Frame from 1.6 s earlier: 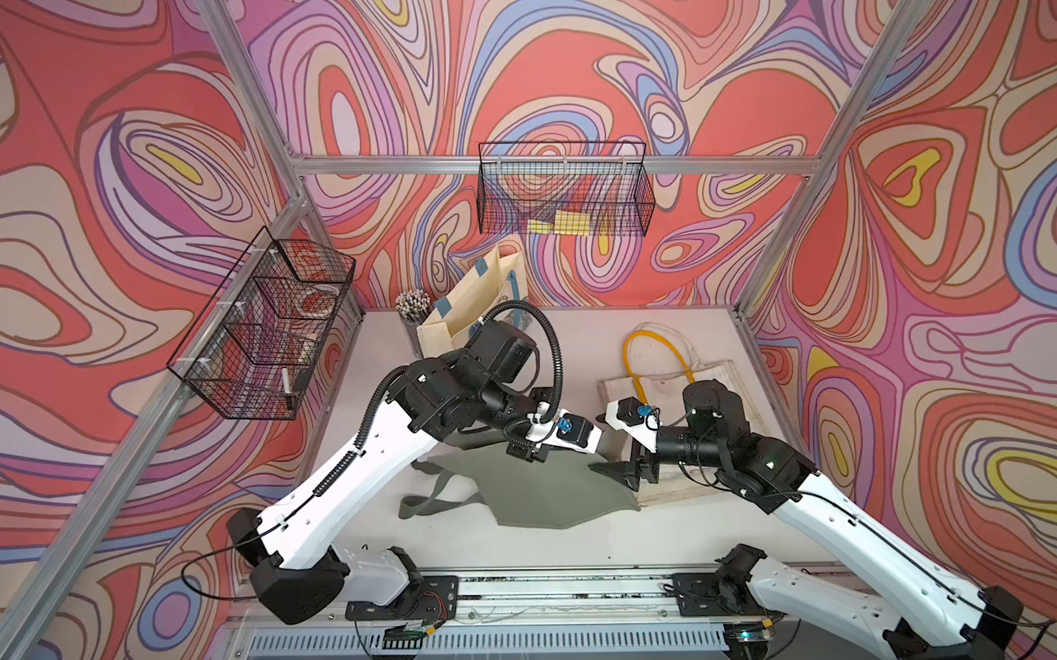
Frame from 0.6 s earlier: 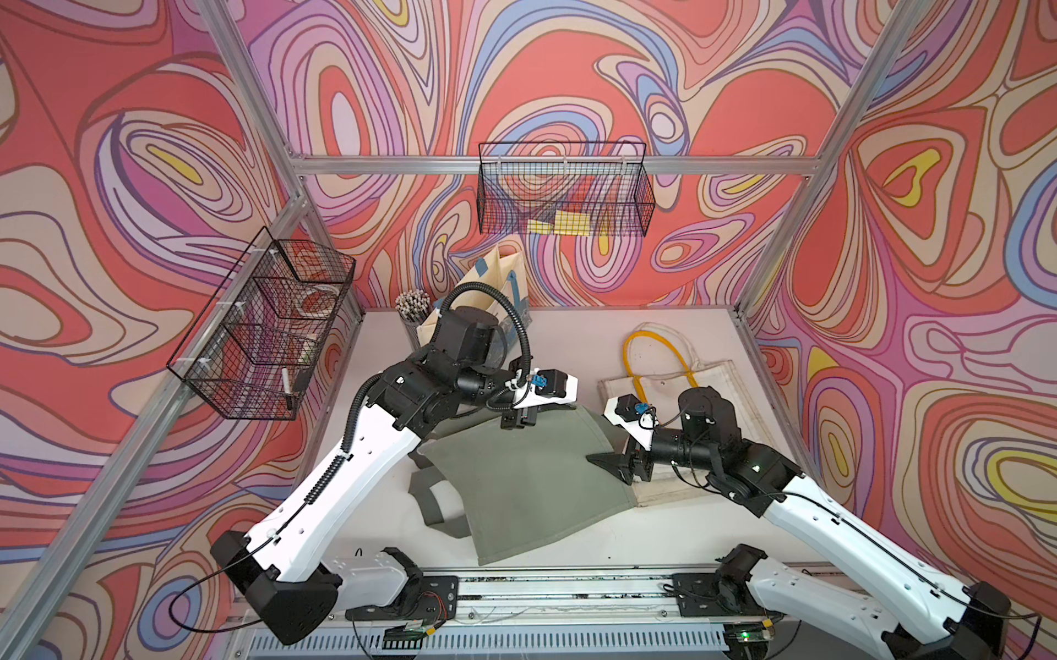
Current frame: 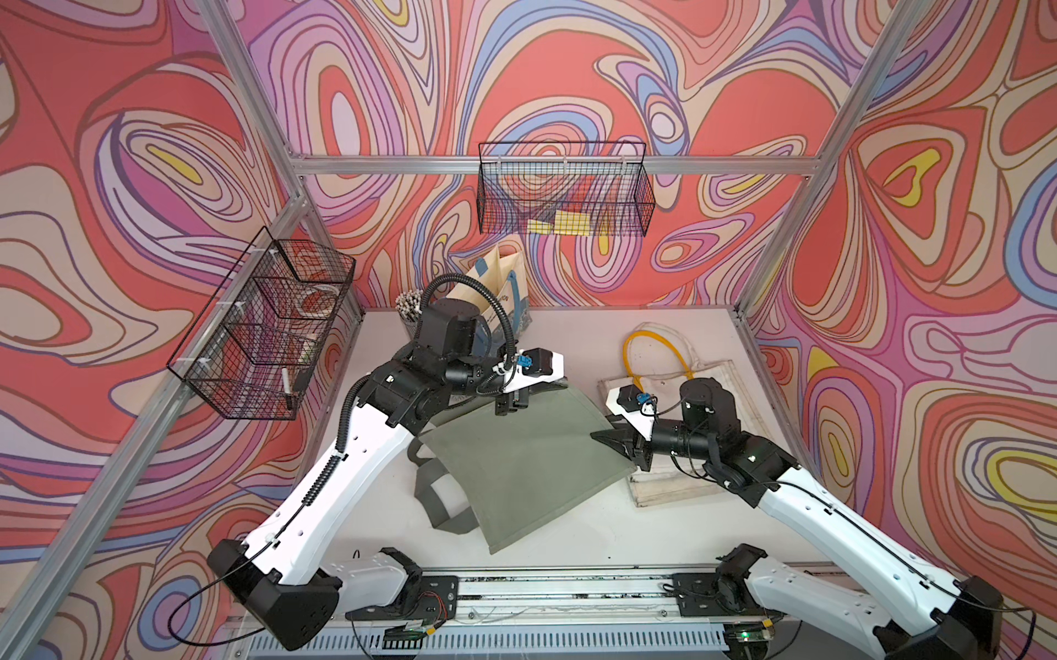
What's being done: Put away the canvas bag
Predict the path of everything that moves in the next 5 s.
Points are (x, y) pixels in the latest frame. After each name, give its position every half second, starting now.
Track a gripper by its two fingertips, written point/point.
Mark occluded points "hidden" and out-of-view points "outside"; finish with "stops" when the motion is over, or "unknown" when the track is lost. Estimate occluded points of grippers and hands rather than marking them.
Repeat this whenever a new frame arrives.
olive green canvas bag: (519, 462) (558, 452) (595, 439) (596, 437) (596, 436) (585, 422) (583, 412) (589, 410) (589, 422) (579, 435) (566, 441)
robot's left gripper: (564, 379)/(564, 384) (556, 383)/(557, 395) (572, 382)/(574, 415) (594, 374)/(600, 403) (588, 381)/(589, 385) (539, 391)/(540, 394) (530, 383)/(532, 387) (538, 387)/(539, 390) (538, 397)/(540, 403) (546, 403)/(552, 433) (544, 386)/(553, 430)
robot's right gripper: (593, 435)/(596, 424) (606, 413)/(607, 410) (636, 396)/(636, 393) (639, 392)/(639, 389) (631, 399)/(636, 375) (638, 367)/(666, 337) (659, 374)/(685, 362) (634, 381)/(644, 370) (622, 394)/(628, 385) (610, 404)/(615, 397) (604, 415)/(609, 407)

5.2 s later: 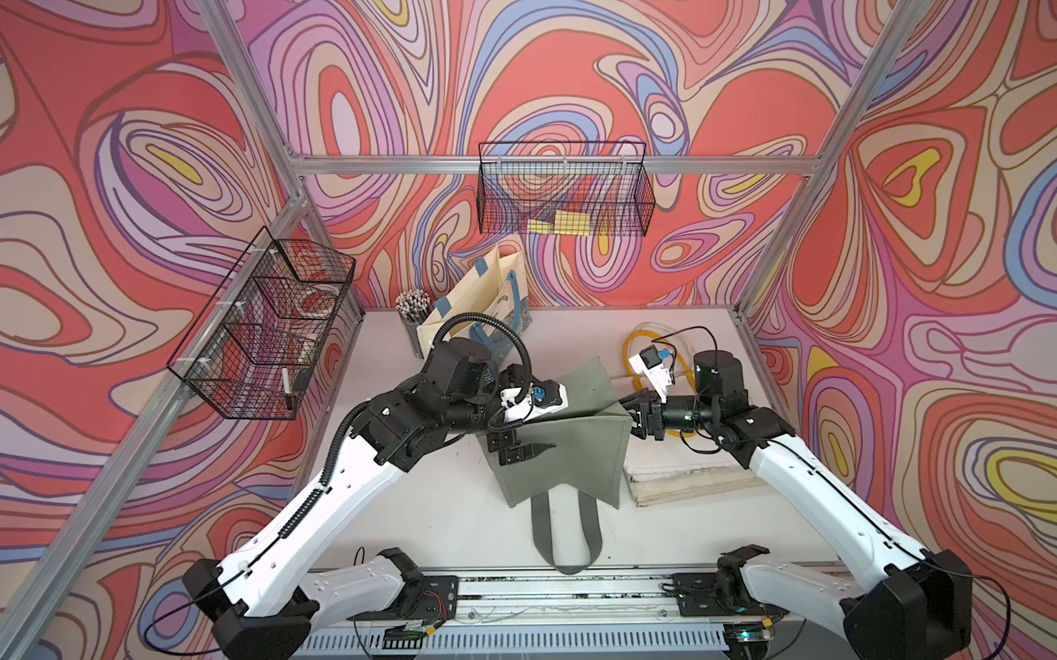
olive green canvas bag: (561, 442) (553, 445) (544, 448) (541, 462) (540, 463) (539, 446) stops
robot's left gripper: (545, 389)/(554, 444) (592, 394)/(594, 451) (587, 433)/(587, 434) (570, 462)/(570, 463) (573, 465)/(573, 467) (570, 451)/(570, 453) (576, 440)/(576, 442) (583, 437)/(583, 439) (582, 436)/(583, 437) (584, 439)/(585, 440) (573, 418)/(584, 466)
robot's right gripper: (603, 417)/(608, 409) (596, 418)/(602, 409) (589, 420)/(595, 409) (600, 433)/(610, 408) (590, 416)/(591, 413) (592, 396)/(593, 395) (594, 386)/(594, 385) (605, 384)/(617, 372) (604, 407)/(614, 396) (598, 393)/(609, 389) (596, 386)/(597, 386)

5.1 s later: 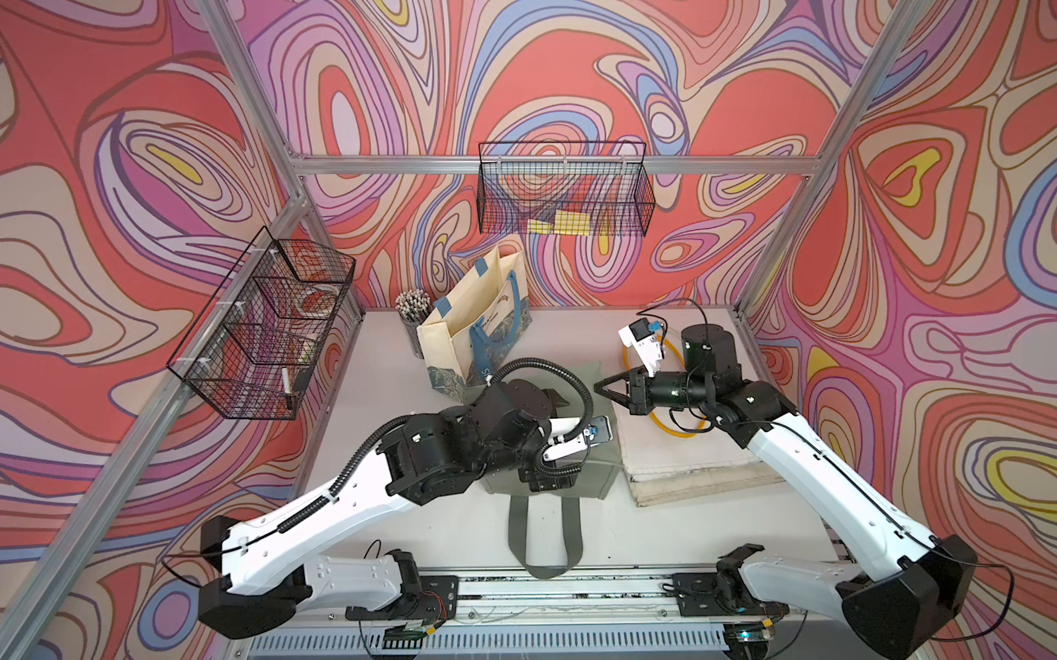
robot's left gripper: (567, 405)/(579, 460) (555, 377)/(568, 429) (561, 371)/(572, 407) (570, 388)/(570, 389) (566, 394)/(567, 395) (567, 390)/(567, 392) (568, 386)/(569, 387) (567, 387)/(567, 389) (568, 391)/(568, 393) (574, 409)/(574, 411) (573, 413)/(574, 418)
robot's right gripper: (596, 387)/(597, 387) (595, 391)/(595, 390) (595, 392)/(595, 391) (587, 398)/(595, 392) (621, 408)/(635, 400) (599, 422)/(604, 417) (570, 431)/(573, 425) (585, 429)/(597, 416) (604, 435)/(620, 409) (588, 424)/(607, 400) (587, 418)/(590, 414)

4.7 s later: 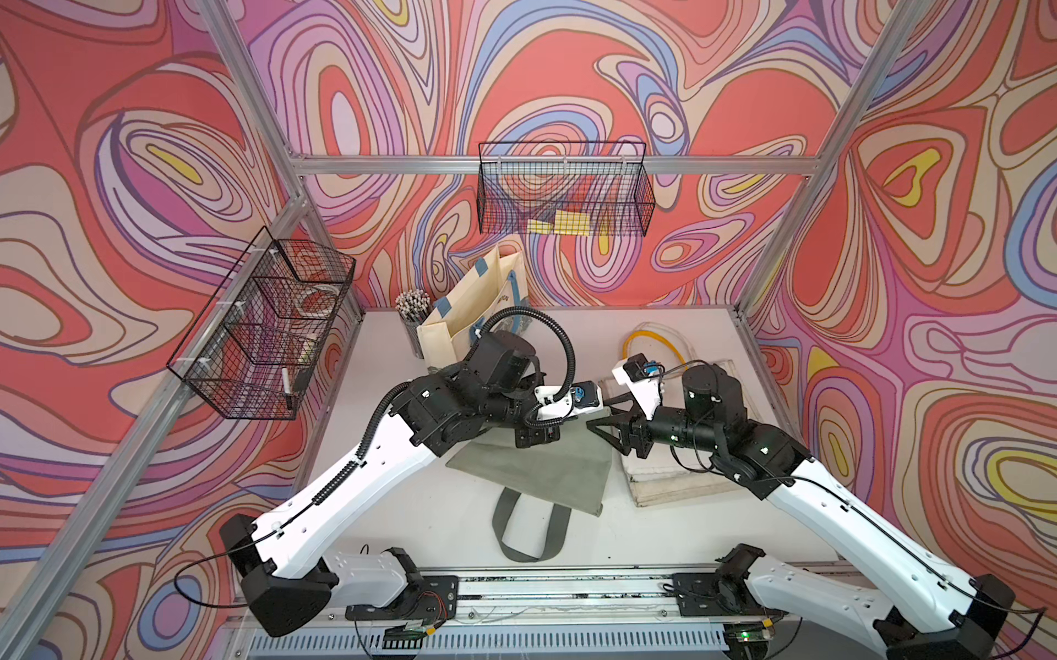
olive green canvas bag: (538, 460) (536, 457) (534, 453) (539, 452) (549, 453) (556, 450) (558, 438) (560, 420) (566, 392) (574, 349) (611, 357)
robot's left gripper: (575, 415)/(575, 417) (570, 394)/(573, 432) (562, 423)/(563, 460) (562, 428)/(565, 468) (567, 400)/(575, 443) (571, 400)/(574, 415) (553, 394)/(554, 397) (557, 384)/(558, 387) (568, 367)/(568, 370) (601, 354)/(601, 357) (648, 394)/(649, 396)
robot's right gripper: (588, 423)/(601, 406) (584, 415)/(585, 414) (577, 410)/(578, 409) (579, 409)/(580, 407) (585, 411)/(586, 410) (596, 423)/(596, 420) (613, 429)/(628, 391) (594, 422)/(610, 383) (603, 390)/(606, 383) (610, 299)/(611, 297) (620, 318)/(633, 306)

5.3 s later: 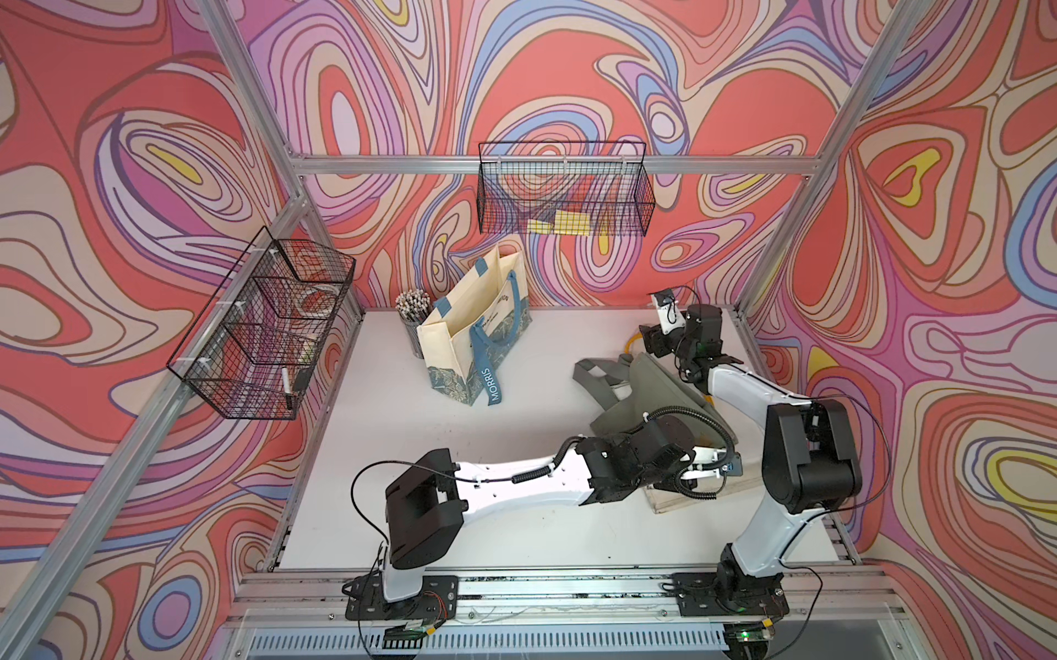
olive green canvas bag: (661, 409) (679, 398) (652, 382) (625, 357) (614, 335) (624, 342) (656, 384) (655, 401) (658, 417) stops
white bag with yellow handles: (699, 426) (716, 420) (714, 417) (705, 415) (680, 404) (671, 401) stops
robot's left gripper: (701, 449)/(701, 452) (716, 434)/(716, 436) (655, 377)/(656, 379) (610, 339)/(611, 340) (614, 305)/(616, 307) (631, 304)/(632, 306) (689, 376)/(694, 390) (674, 405)/(690, 452) (640, 404)/(670, 442) (607, 399)/(633, 405) (596, 398)/(622, 401)
robot's right gripper: (641, 327)/(669, 316) (682, 333)/(714, 332) (703, 368)/(736, 379) (690, 410)/(718, 423) (650, 400)/(673, 414) (645, 391)/(669, 410) (682, 391)/(705, 415) (706, 397)/(730, 422) (721, 384)/(749, 405) (702, 380)/(723, 394) (687, 398)/(702, 407)

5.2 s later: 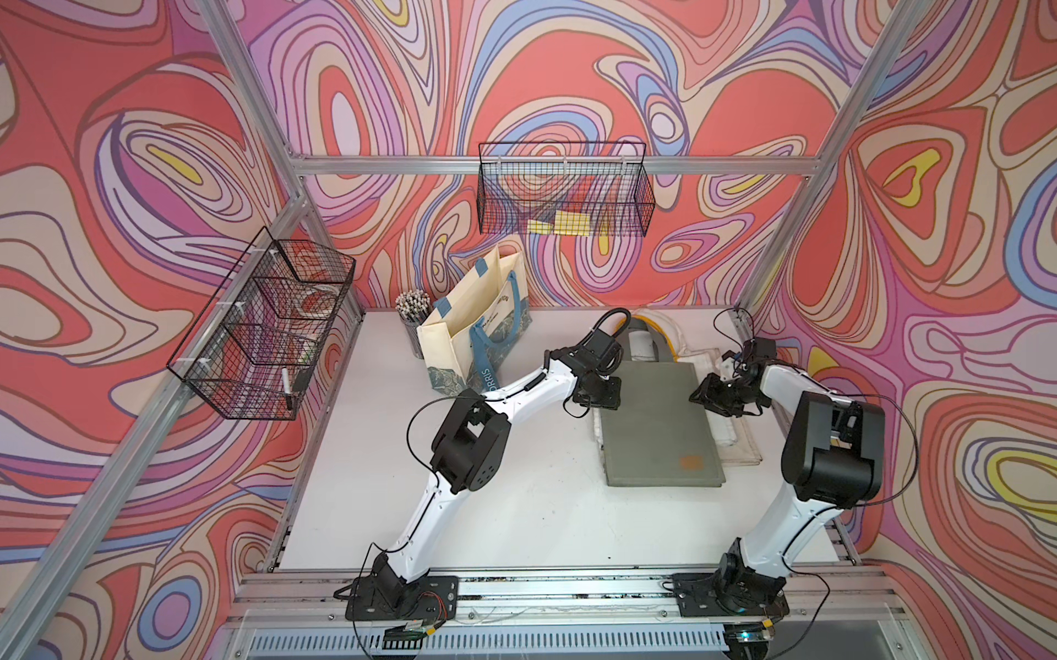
cream and blue tote bag: (476, 323) (476, 323) (476, 323) (476, 323) (476, 323) (476, 323) (476, 323) (476, 323) (476, 323) (488, 338) (504, 356)
robot's left gripper: (603, 401)/(620, 403) (619, 403)/(620, 403) (627, 374)/(627, 374) (617, 398)/(618, 398) (589, 372)/(600, 373) (467, 346)/(504, 352) (415, 376)/(459, 373) (414, 365)/(454, 368) (421, 347)/(456, 351) (450, 341)/(451, 341) (484, 364)/(486, 364)
robot's right gripper: (689, 399)/(701, 406) (692, 394)/(693, 394) (679, 381)/(685, 385) (657, 387)/(663, 390) (654, 401)/(663, 405) (640, 428)/(651, 432) (630, 417)/(643, 421) (628, 404)/(641, 408) (624, 398)/(638, 401) (617, 394)/(631, 397) (586, 402)/(599, 396)

